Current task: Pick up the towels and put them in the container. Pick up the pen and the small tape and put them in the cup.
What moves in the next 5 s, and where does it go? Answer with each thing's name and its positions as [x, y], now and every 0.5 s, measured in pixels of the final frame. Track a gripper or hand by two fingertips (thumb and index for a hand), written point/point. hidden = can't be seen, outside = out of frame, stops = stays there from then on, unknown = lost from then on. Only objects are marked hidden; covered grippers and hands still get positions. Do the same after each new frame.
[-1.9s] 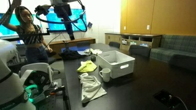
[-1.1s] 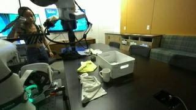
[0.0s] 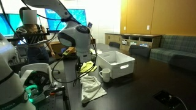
white towel: [91, 88] [91, 88] [91, 88] [91, 88] [91, 88] [91, 88] [93, 90] [93, 90] [94, 90] [97, 92] [106, 86]
human hand on the left: [21, 30]/[24, 32] [18, 32]/[21, 33] [14, 33]/[17, 34] outside outside outside outside outside outside [26, 16]/[28, 20] [29, 11]/[32, 14]
gripper: [79, 71]/[85, 63] [81, 77]/[88, 71] [79, 83]/[88, 79] [81, 87]/[91, 84] [82, 90]/[92, 87] [83, 93]/[93, 91] [86, 96]/[96, 94] [90, 95]/[97, 94] [94, 95]/[95, 95] [100, 94]/[102, 94] [109, 78]/[110, 77]

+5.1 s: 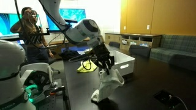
white towel: [107, 85] [108, 64] [107, 55] [106, 48] [110, 46] [113, 43] [116, 43] [118, 46] [117, 59] [115, 64] [115, 64]
human hand on the left: [30, 11]/[32, 13] [34, 8]/[37, 9] [37, 9]/[40, 11] [42, 11]/[45, 14] [49, 16]/[52, 19] [57, 20]/[59, 23] [61, 24]/[63, 26] [61, 27]/[64, 29] [55, 26]/[57, 28] [39, 25]/[42, 27] [28, 27]/[32, 29]
gripper: [109, 74]/[111, 74] [106, 42]/[108, 42] [103, 28]/[104, 27] [107, 25]/[107, 25] [111, 22]/[110, 22] [116, 21]/[115, 21] [119, 24]/[118, 24] [120, 27]/[120, 28] [123, 30]/[121, 30] [120, 36]/[114, 36] [112, 49]/[106, 48]

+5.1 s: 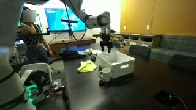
human hand on the left: [26, 27]/[29, 30] [21, 31]/[25, 33] [20, 35]/[23, 38] [24, 39]/[27, 42] [26, 41]/[28, 43] [26, 42]/[29, 44] [26, 43]/[29, 44] [26, 44]/[28, 46] [24, 44]/[27, 46] [24, 42]/[26, 44] [24, 41]/[27, 42]
gripper: [109, 53]/[103, 52] [101, 70]/[95, 66] [98, 79]/[93, 74] [101, 80]/[95, 75] [101, 82]/[95, 77] [104, 83]/[98, 78] [105, 84]/[99, 79] [106, 84]/[100, 79] [106, 85]/[99, 81] [106, 86]/[99, 82] [104, 86]/[100, 84]

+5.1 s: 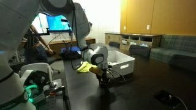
small dark tape roll: [102, 84] [102, 84] [103, 76] [104, 66] [105, 62] [106, 64] [107, 67] [108, 67] [109, 68] hidden hidden
human hand on the left: [24, 41]/[27, 42] [24, 31]/[27, 32] [29, 29]/[33, 31] [36, 32]/[40, 34] [39, 37]/[42, 38] [39, 38]/[42, 39] [38, 38]/[42, 40] [38, 39]/[41, 40] [38, 39]/[42, 40] [38, 36]/[42, 38] [38, 33]/[42, 35]
gripper: [104, 86]/[100, 84] [103, 86]/[99, 84] [105, 78]/[101, 77] [106, 67]/[102, 67] [107, 62]/[103, 62] [108, 66]/[104, 66] [109, 68]/[105, 67] [110, 69]/[106, 68] [111, 70]/[107, 69] [113, 70]/[107, 68] [113, 68]/[106, 66]

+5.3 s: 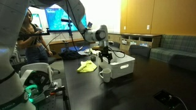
yellow towel: [87, 67] [87, 67] [87, 67] [87, 67] [87, 67] [87, 67] [88, 67] [88, 67] [89, 67] [91, 68] [94, 68]
human hand on the left: [38, 31]/[42, 33] [40, 36]/[44, 38] [39, 37]/[42, 38] [36, 39]/[39, 41] [35, 40]/[38, 42] [34, 42]/[37, 43] [32, 43]/[35, 44] [30, 44]/[34, 45] [29, 44]/[33, 45] outside [32, 26]/[35, 28]
human hand on the right: [52, 53]/[51, 56] [53, 53]/[52, 55] [54, 52]/[53, 55] [53, 51]/[52, 54] [54, 51]/[53, 53] [54, 50]/[53, 53] [54, 50]/[53, 52] [54, 50]/[53, 52] [54, 50]/[53, 52] [53, 50]/[52, 52] [53, 51]/[51, 53]
gripper: [110, 64]/[103, 62] [101, 57]/[95, 57] [98, 58]/[93, 56] [95, 62]/[92, 58] [90, 64]/[89, 60] [88, 65]/[88, 61] [86, 68]/[89, 65] [88, 70]/[91, 66] [89, 70]/[92, 67] [92, 70]/[93, 69] [95, 70]/[96, 69]

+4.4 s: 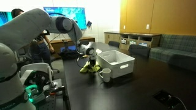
yellow towel: [90, 68] [94, 68] [96, 66] [96, 59] [97, 51] [99, 45] [104, 43] [108, 41] [111, 45] [112, 53] [114, 62]
human hand on the left: outside outside [34, 25]/[36, 27] [39, 24]/[42, 26] [45, 22]/[48, 24] [50, 23]/[53, 25] [53, 27]/[56, 28] [56, 30]/[59, 32] [56, 32]/[59, 33] [53, 31]/[55, 33] [49, 31]/[52, 32]
gripper: [91, 70]/[92, 69] [95, 70]/[95, 70] [96, 63]/[97, 62] [96, 51]/[97, 51] [97, 43]/[97, 43] [100, 34]/[100, 34] [105, 30]/[105, 30] [110, 32]/[110, 32] [114, 34]/[114, 34] [116, 38]/[116, 38] [115, 39]/[114, 38]

